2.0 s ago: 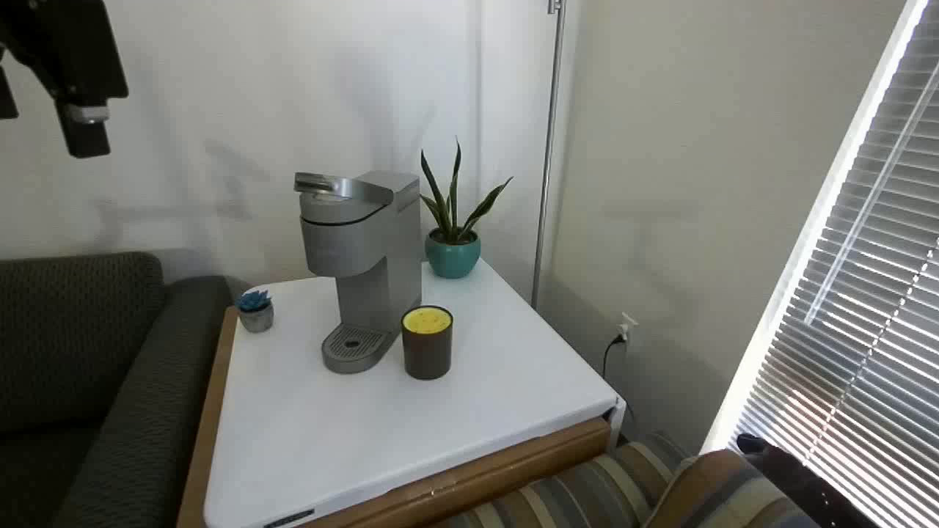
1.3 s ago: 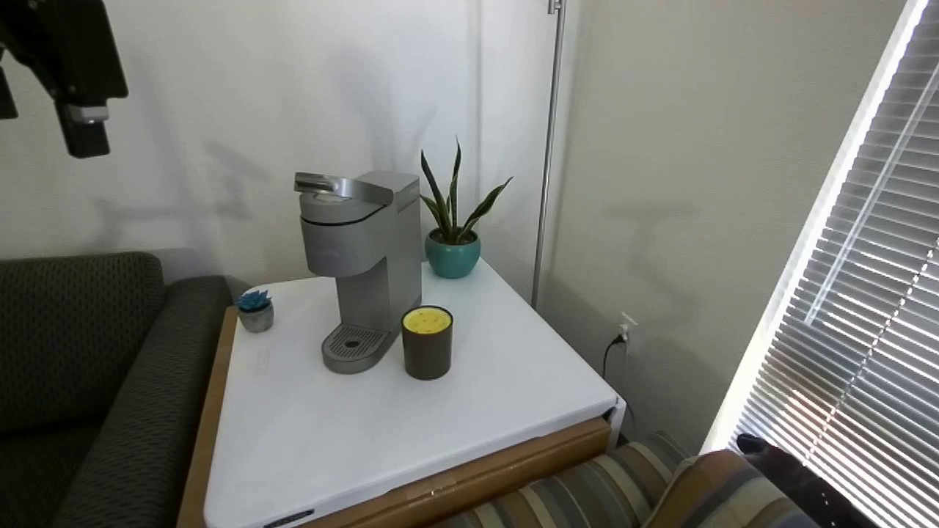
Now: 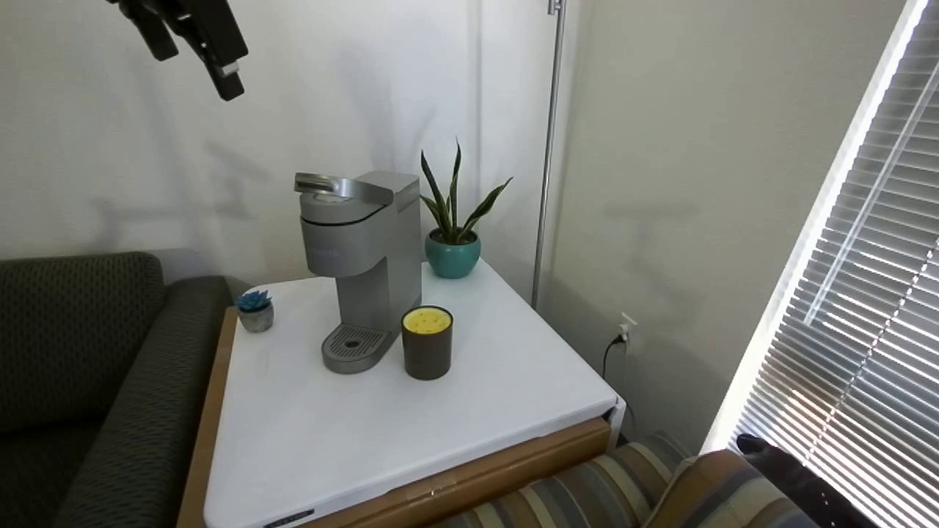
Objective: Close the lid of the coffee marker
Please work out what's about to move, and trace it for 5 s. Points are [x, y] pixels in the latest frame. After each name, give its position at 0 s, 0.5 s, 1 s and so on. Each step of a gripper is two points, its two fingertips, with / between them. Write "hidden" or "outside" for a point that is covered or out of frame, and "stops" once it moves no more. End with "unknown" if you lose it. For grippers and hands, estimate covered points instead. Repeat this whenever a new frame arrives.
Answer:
gripper: [234, 93]/[171, 59] [238, 107]/[172, 76] [226, 98]/[176, 63] [262, 116]/[239, 74] [338, 150]/[331, 115] [361, 141]/[361, 134] [320, 104]/[320, 103] [312, 117]/[312, 116] [324, 137]/[324, 136] [320, 156]/[320, 156] [316, 165]/[316, 165]

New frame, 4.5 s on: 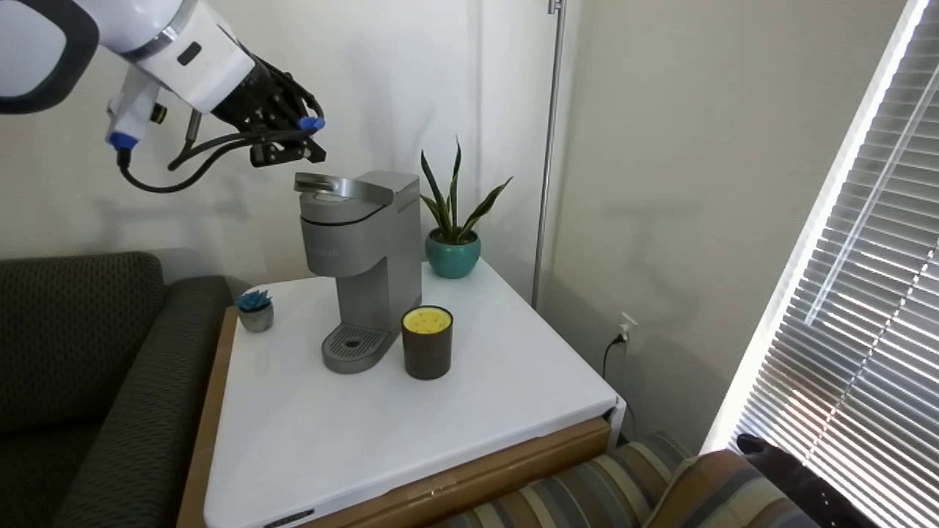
gripper: [319, 157]/[319, 157] [315, 165]/[315, 165] [313, 165]/[313, 165] [314, 163]/[314, 162] [305, 159]/[305, 159] [323, 136]/[323, 135] [318, 164]/[318, 164] [315, 175]/[315, 175] [313, 180]/[314, 180] [320, 183]/[320, 183] [339, 163]/[339, 162]

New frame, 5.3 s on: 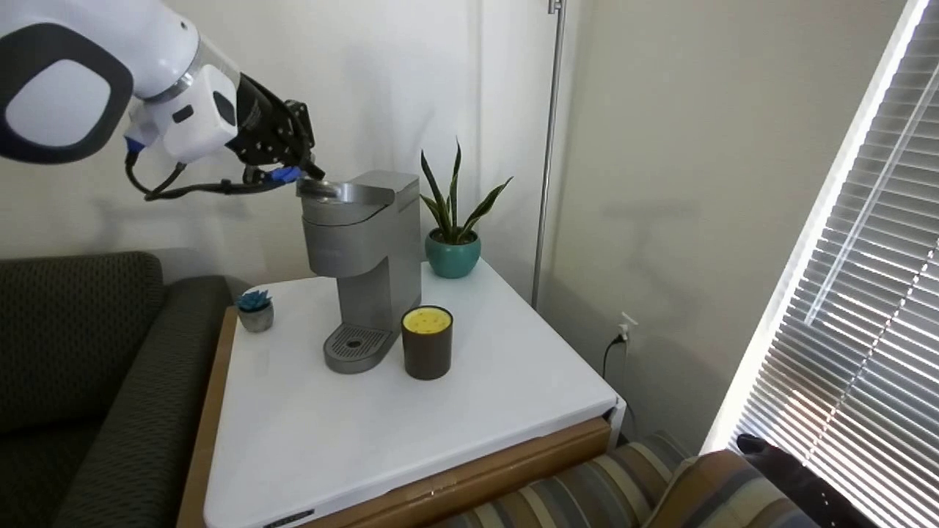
gripper: [319, 174]/[319, 173] [322, 193]/[322, 192] [336, 164]/[337, 164] [333, 164]/[333, 163] [324, 157]/[325, 156] [326, 154]/[326, 154] [317, 151]/[317, 151] [312, 177]/[312, 176] [318, 197]/[318, 196] [324, 207]/[325, 207] [326, 205]/[326, 204]

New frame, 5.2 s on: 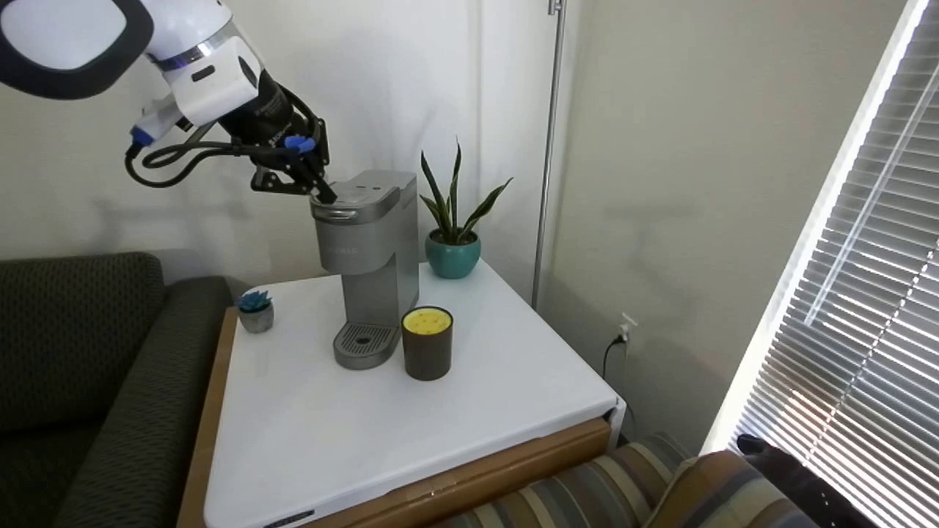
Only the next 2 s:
gripper: [330, 198]/[330, 198] [329, 165]/[329, 165] [322, 140]/[322, 139] [316, 140]/[323, 123] [296, 147]/[316, 106]

